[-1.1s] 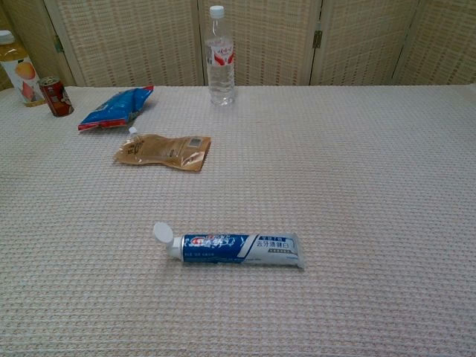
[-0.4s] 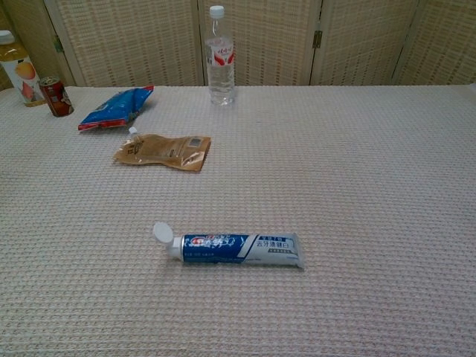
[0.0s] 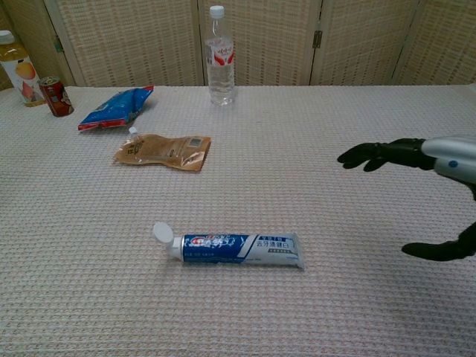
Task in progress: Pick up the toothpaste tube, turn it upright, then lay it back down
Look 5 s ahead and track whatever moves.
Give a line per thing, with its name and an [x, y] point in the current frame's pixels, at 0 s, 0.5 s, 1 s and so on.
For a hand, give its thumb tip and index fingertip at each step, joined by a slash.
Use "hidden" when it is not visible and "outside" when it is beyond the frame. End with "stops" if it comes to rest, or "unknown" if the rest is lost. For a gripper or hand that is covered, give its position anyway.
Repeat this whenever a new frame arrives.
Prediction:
blue and white toothpaste tube: [234, 249] [233, 248] [228, 240] [221, 235] [219, 235] [220, 229] [235, 198] [255, 162] [237, 160] [239, 158] [225, 141]
left robot hand: outside outside outside outside outside outside outside [43, 156]/[97, 106] [100, 179]/[163, 138] [89, 190]/[149, 152] [89, 187]/[141, 155]
right robot hand: [404, 248]/[339, 159] [274, 255]/[226, 180] [243, 252]/[204, 187] [228, 250]/[192, 194] [221, 256]/[198, 226] [215, 242]/[203, 221] [222, 210]/[212, 190] [242, 176]/[229, 157] [225, 175]/[209, 155] [225, 171]/[211, 150] [212, 151]/[201, 126]

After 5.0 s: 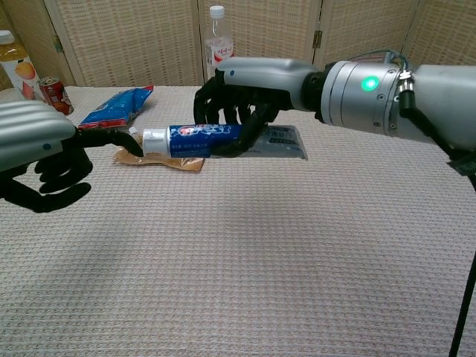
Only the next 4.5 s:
blue and white toothpaste tube: [225, 141] [232, 161] [183, 176] [143, 178] [132, 171] [125, 166] [143, 171] [204, 180] [236, 201] [221, 222]
left robot hand: [89, 187]/[141, 155] [67, 147]/[101, 39] [60, 25]/[113, 3] [62, 1]/[148, 4] [88, 3]/[163, 6] [106, 11]/[175, 10] [98, 16]/[163, 12] [58, 25]/[120, 15] [37, 52]/[87, 33] [28, 61]/[70, 38]
right robot hand: [212, 151]/[201, 126] [221, 170]/[214, 145] [171, 184]/[170, 153] [129, 184]/[133, 151] [117, 174]/[125, 141] [107, 165]/[123, 127] [122, 168]/[139, 120] [188, 186]/[184, 137] [232, 197]/[207, 147] [228, 197]/[193, 138]

